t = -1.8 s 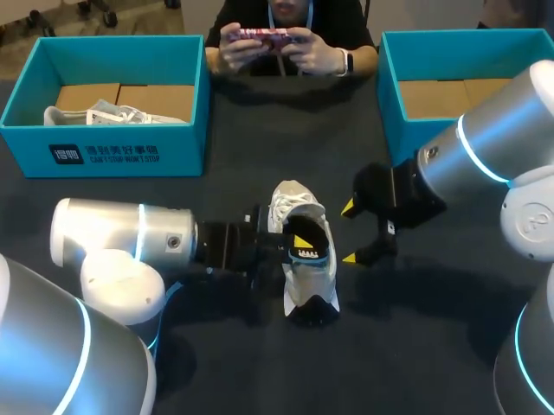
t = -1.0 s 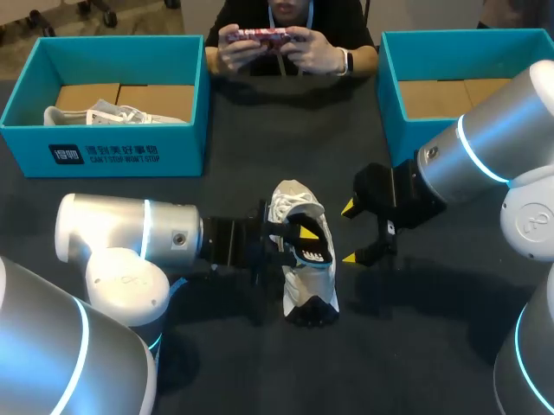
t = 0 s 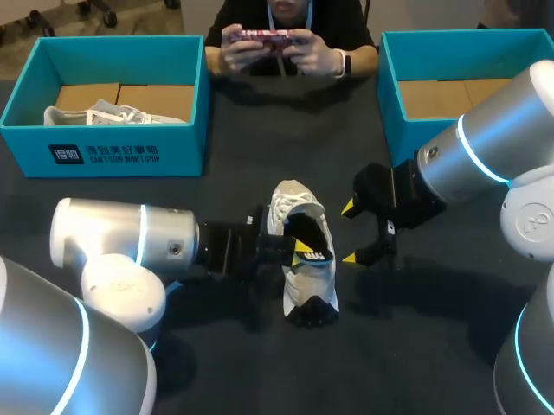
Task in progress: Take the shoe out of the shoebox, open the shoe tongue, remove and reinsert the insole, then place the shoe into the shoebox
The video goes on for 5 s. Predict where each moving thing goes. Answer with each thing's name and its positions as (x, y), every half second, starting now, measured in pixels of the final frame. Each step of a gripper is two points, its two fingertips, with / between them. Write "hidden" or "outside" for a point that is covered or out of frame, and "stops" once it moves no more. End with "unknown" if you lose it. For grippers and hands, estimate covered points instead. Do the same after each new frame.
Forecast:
robot's left gripper: (310, 252)/(310, 254) (317, 243)/(315, 255) (310, 255)/(309, 258) (313, 250)/(312, 253) (318, 240)/(314, 257) (311, 247)/(309, 256) (310, 254)/(309, 256) (319, 240)/(313, 261) (314, 226)/(302, 259) (321, 229)/(308, 261) (318, 217)/(298, 258)

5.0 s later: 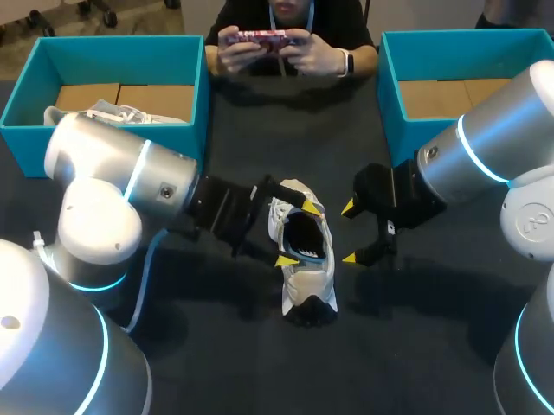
robot's left gripper: (318, 217)/(298, 258) (318, 220)/(298, 259) (311, 203)/(280, 242) (305, 202)/(261, 228) (301, 205)/(250, 217) (304, 206)/(252, 212) (298, 200)/(247, 202) (293, 193)/(251, 194) (281, 205)/(277, 205) (293, 223)/(292, 223) (300, 233)/(299, 233)
robot's right gripper: (348, 261)/(347, 219) (348, 261)/(347, 219) (348, 261)/(347, 219) (348, 261)/(347, 219) (348, 261)/(347, 219) (363, 254)/(364, 212) (405, 235)/(403, 194) (453, 201)/(445, 160) (462, 193)/(454, 151) stops

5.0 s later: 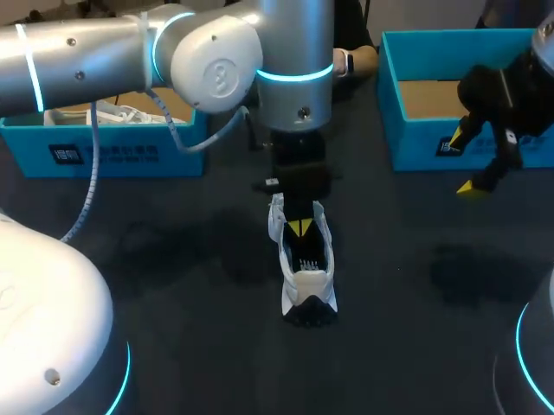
robot's left gripper: (300, 233)/(299, 233) (305, 255)/(305, 255) (312, 272)/(311, 272) (315, 268)/(314, 268) (317, 283)/(317, 283) (313, 283)/(313, 284) (318, 267)/(317, 267) (311, 281)/(311, 281) (310, 244)/(309, 244) (305, 236)/(304, 236) (313, 236)/(281, 242)

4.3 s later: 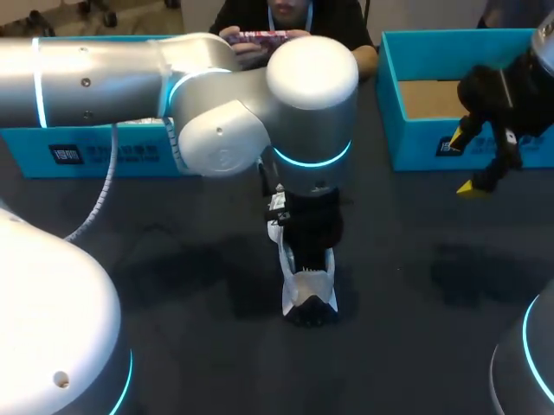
robot's left gripper: (308, 237)/(307, 237) (308, 236)/(290, 240) (319, 232)/(273, 239) (320, 219)/(274, 226) (324, 191)/(278, 202) (316, 197)/(286, 202) (312, 212)/(291, 215) (311, 225)/(290, 226) (311, 234)/(292, 234) (317, 217)/(284, 221) (308, 228)/(291, 230)

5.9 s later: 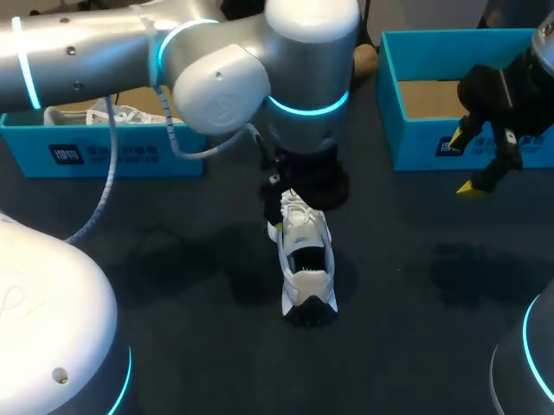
white sneaker: (303, 252) (303, 252) (303, 252) (303, 252) (303, 252) (303, 252) (302, 249) (299, 231) (292, 202) (289, 163) (289, 141)
robot's left gripper: (318, 204)/(281, 226) (313, 200)/(279, 229) (308, 211)/(295, 252) (304, 245)/(305, 277) (305, 263)/(308, 296) (307, 274)/(311, 309) (307, 287)/(311, 314) (306, 295)/(308, 303) (302, 267)/(303, 275) (299, 226)/(300, 233) (307, 204)/(308, 211)

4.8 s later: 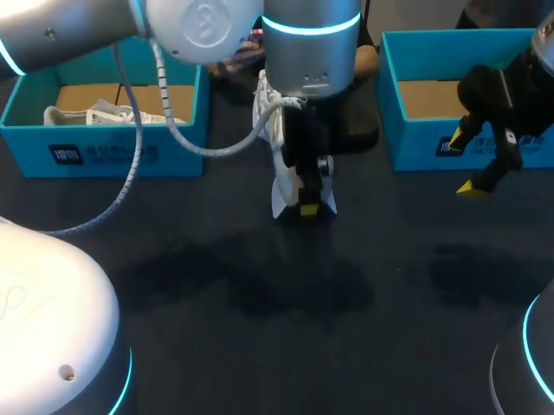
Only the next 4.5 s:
white sneaker: (293, 144) (283, 136) (266, 125) (215, 100) (141, 77) (75, 62) (43, 43) (33, 20) (41, 7) (43, 4)
robot's left gripper: (307, 205)/(308, 212) (305, 206)/(306, 212) (270, 181)/(271, 186) (204, 149)/(202, 154) (116, 117)/(113, 121) (50, 108)/(46, 112) (14, 87)/(10, 92) (21, 56)/(18, 60) (34, 27)/(33, 31) (37, 25)/(36, 28)

